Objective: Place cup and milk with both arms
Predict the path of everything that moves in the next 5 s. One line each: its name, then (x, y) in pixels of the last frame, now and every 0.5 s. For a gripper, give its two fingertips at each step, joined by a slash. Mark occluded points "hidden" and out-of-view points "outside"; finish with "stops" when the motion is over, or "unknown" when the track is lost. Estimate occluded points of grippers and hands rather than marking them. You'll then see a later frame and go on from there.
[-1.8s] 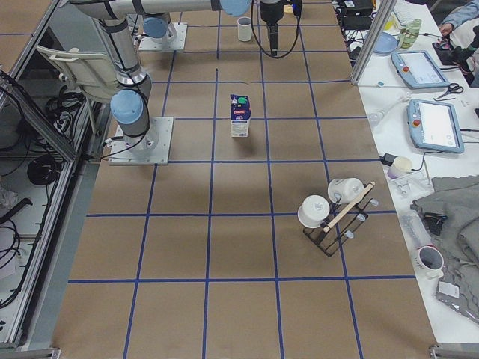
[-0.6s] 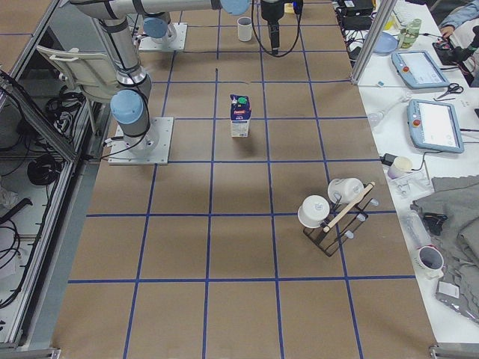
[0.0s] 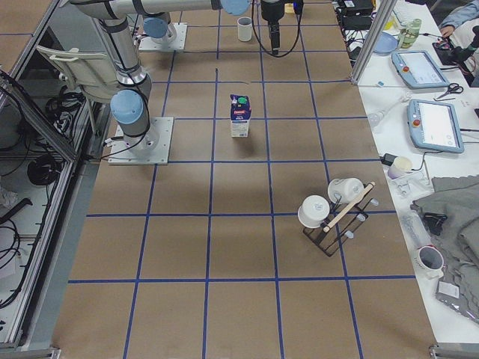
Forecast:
white cup: (245, 29) (245, 29) (245, 29) (245, 29) (245, 29) (245, 29) (245, 29) (245, 30) (245, 30) (251, 29) (265, 26)
left gripper: outside outside outside outside outside outside (245, 22)/(245, 18) (245, 23)/(245, 19) (245, 24)/(245, 21) (251, 23)/(251, 20) (264, 20)/(264, 17)

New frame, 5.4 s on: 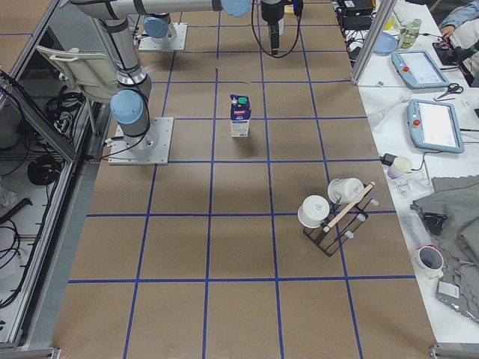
white cup: (276, 23) (281, 47) (283, 65) (283, 72) stops
blue and white milk carton: (240, 116) (240, 116) (240, 116) (240, 116) (240, 116) (240, 116) (240, 116) (241, 115) (257, 108) (272, 100) (287, 92)
left gripper: (275, 17)/(275, 15) (281, 40)/(281, 38) (283, 57)/(283, 55) outside outside outside outside outside outside outside outside
right gripper: (275, 55)/(275, 49) (275, 56)/(275, 50) (275, 57)/(275, 51) (272, 65)/(272, 59) (266, 80)/(266, 74) (260, 95)/(260, 88) (252, 103)/(252, 96) (245, 110)/(245, 103) (261, 99)/(261, 93) (276, 88)/(276, 84) (291, 78)/(291, 74)

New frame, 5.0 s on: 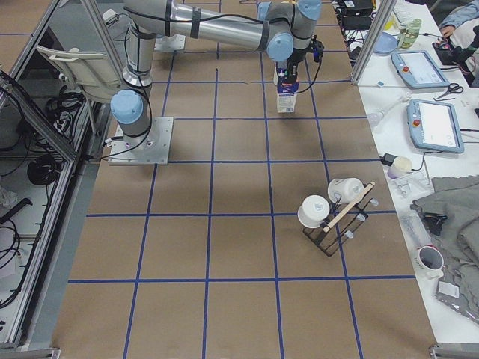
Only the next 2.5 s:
blue and white milk carton: (287, 92) (285, 78) stops
right gripper: (291, 78)/(291, 75) (288, 64)/(288, 61) (288, 63)/(288, 58) (289, 63)/(289, 57) (282, 66)/(282, 59) (269, 70)/(269, 63)

